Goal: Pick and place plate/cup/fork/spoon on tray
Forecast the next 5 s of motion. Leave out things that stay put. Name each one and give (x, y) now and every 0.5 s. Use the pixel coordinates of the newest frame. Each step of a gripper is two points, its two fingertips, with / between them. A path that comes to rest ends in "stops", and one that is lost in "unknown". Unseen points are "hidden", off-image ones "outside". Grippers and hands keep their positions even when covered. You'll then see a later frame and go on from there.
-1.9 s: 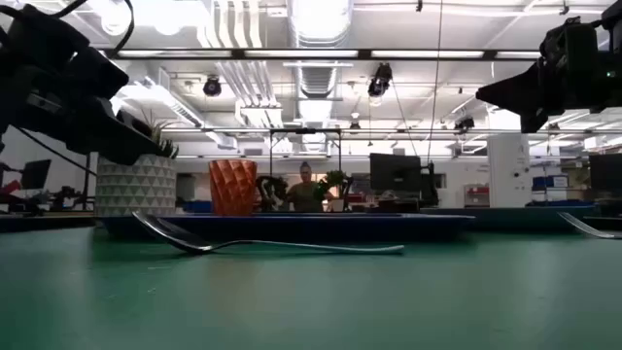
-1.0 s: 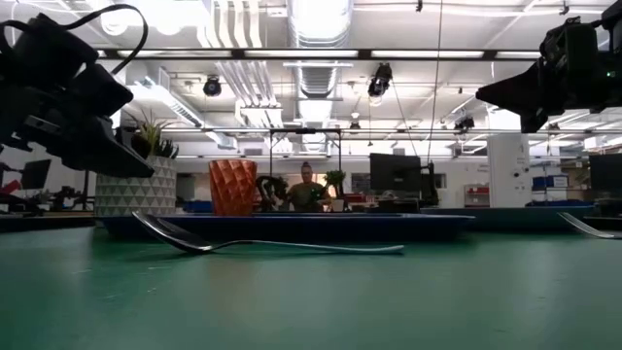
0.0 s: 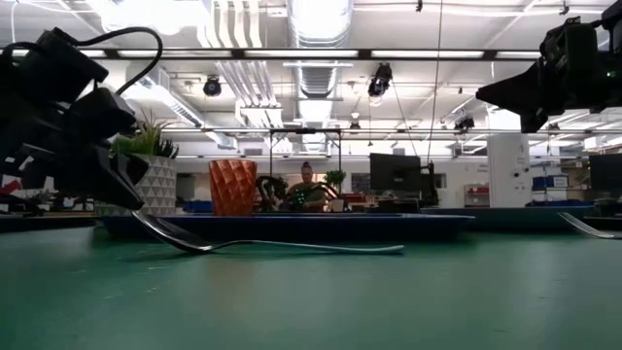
left gripper: (137, 209)/(143, 204) (130, 215)/(136, 210) (187, 83)/(191, 79) (67, 99)/(92, 91) (14, 102)/(51, 95) (10, 98)/(45, 72) (5, 85)/(40, 57) (68, 72)/(94, 51) (149, 61)/(164, 48) (229, 50)/(233, 44) (234, 110)/(238, 106)
right gripper: (475, 96)/(479, 89) (475, 96)/(479, 89) (475, 96)/(479, 89) (475, 91)/(479, 84) (480, 64)/(484, 58) (490, 27)/(495, 19) (493, 23)/(498, 16) (494, 24)/(500, 16) (496, 23)/(501, 15) (498, 22)/(502, 15) (494, 32)/(499, 25)

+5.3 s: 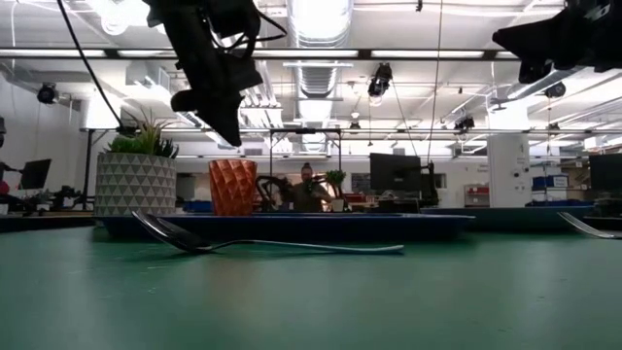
orange faceted cup: (233, 188) (233, 188) (233, 188) (224, 188) (213, 188) stops
left gripper: (236, 147)/(241, 144) (231, 147)/(237, 145) (240, 165)/(246, 162) (237, 170)/(242, 168) (226, 172)/(231, 170) (227, 173)/(232, 171) (228, 173)/(233, 171) (246, 120)/(251, 116) (263, 68)/(268, 62) (260, 46)/(265, 40) (244, 45)/(248, 40)
right gripper: (492, 38)/(498, 31) (492, 39)/(498, 32) (492, 40)/(498, 33) (492, 41)/(498, 34) (492, 41)/(498, 34) (492, 41)/(498, 35) (492, 42)/(498, 35) (486, 74)/(491, 67) (480, 106)/(484, 98) (470, 109)/(474, 101) (459, 92)/(462, 84)

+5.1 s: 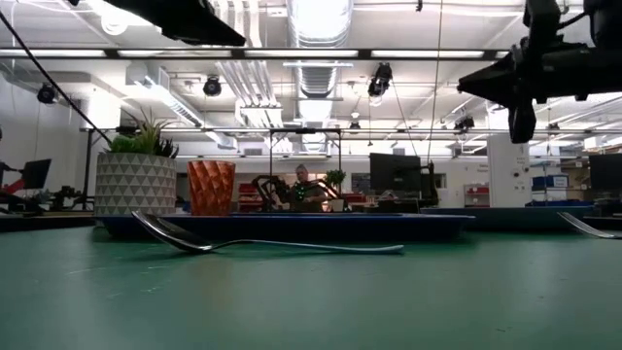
light blue plate: (507, 219) (507, 219) (507, 219) (507, 219) (507, 219) (507, 219) (507, 219) (486, 201) (431, 171) (371, 169) (328, 185)
left gripper: (241, 45)/(245, 40) (230, 44)/(234, 39) (219, 44)/(223, 39) (219, 47)/(224, 42) stops
right gripper: (457, 88)/(460, 81) (466, 131)/(465, 125) (475, 174)/(469, 169) (473, 190)/(467, 185) (470, 205)/(465, 200) (485, 224)/(480, 215) (485, 224)/(480, 217) (471, 193)/(466, 188) (421, 154)/(417, 149) (365, 154)/(361, 149) (322, 177)/(319, 172)

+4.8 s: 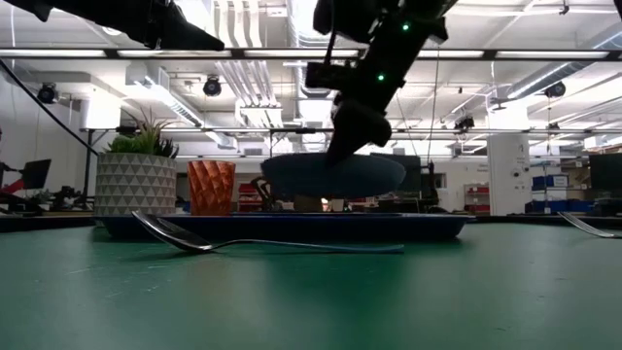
light blue plate: (333, 176) (321, 194) (316, 198) (318, 201) (320, 202) (322, 204) (322, 208) (322, 210) stops
right gripper: (329, 166)/(326, 161) (314, 189)/(311, 184) (309, 195)/(306, 190) (308, 199)/(306, 194) (310, 201)/(307, 196) (312, 203)/(309, 198) (310, 209)/(307, 204) (308, 212)/(305, 207) (308, 214)/(305, 209) (312, 218)/(308, 212) (319, 192)/(314, 182)

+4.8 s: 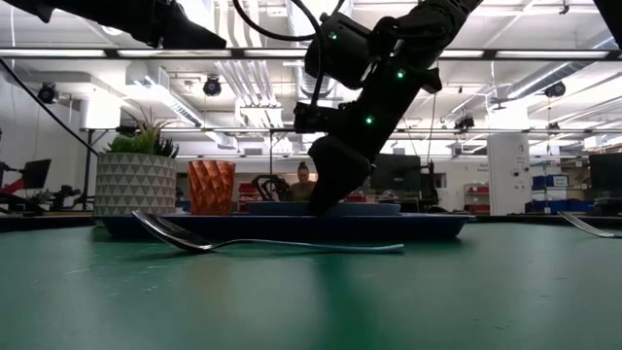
metal spoon with light blue handle: (262, 240) (262, 240) (262, 240) (262, 240) (262, 240) (262, 240) (262, 240) (262, 240) (262, 240) (261, 229) (253, 173)
left gripper: (224, 49)/(227, 43) (224, 46)/(227, 40) (227, 39)/(231, 31) (236, 49)/(241, 35) (222, 80)/(231, 65) (167, 128)/(182, 117) (123, 173)/(147, 165) (124, 204)/(160, 190) (133, 227)/(171, 212) (148, 229)/(180, 215) (169, 171)/(191, 157)
right gripper: (314, 219)/(309, 211) (327, 152)/(321, 138) (347, 125)/(347, 110) (368, 79)/(372, 72) (384, 39)/(389, 43) (393, 30)/(398, 36) (400, 25)/(405, 30) (401, 31)/(406, 36) (402, 34)/(407, 40) (402, 40)/(406, 46) (398, 61)/(403, 66)

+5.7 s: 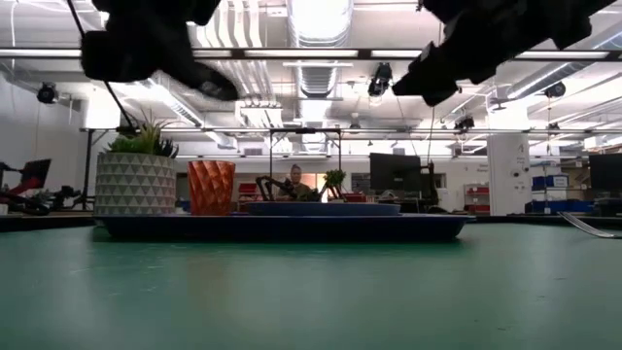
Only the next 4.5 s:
metal spoon with light blue handle: (243, 95) (253, 110) (262, 124) (265, 134) (267, 135) (273, 133) (319, 103) (337, 58) stops
left gripper: (198, 88)/(207, 77) (198, 96)/(205, 82) (198, 104)/(204, 87) (197, 109)/(202, 91) (197, 109)/(202, 91) (188, 86)/(200, 77) (205, 63)/(214, 50) (277, 25)/(282, 15) (308, 39)/(322, 23) (314, 52)/(331, 37)
right gripper: (393, 90)/(398, 93) (332, 118)/(334, 113) (272, 146)/(270, 132) (250, 159)/(246, 149) (252, 161)/(247, 152) (260, 159)/(256, 149) (311, 119)/(308, 111) (326, 68)/(325, 60) (323, 57)/(323, 50) (323, 60)/(323, 53)

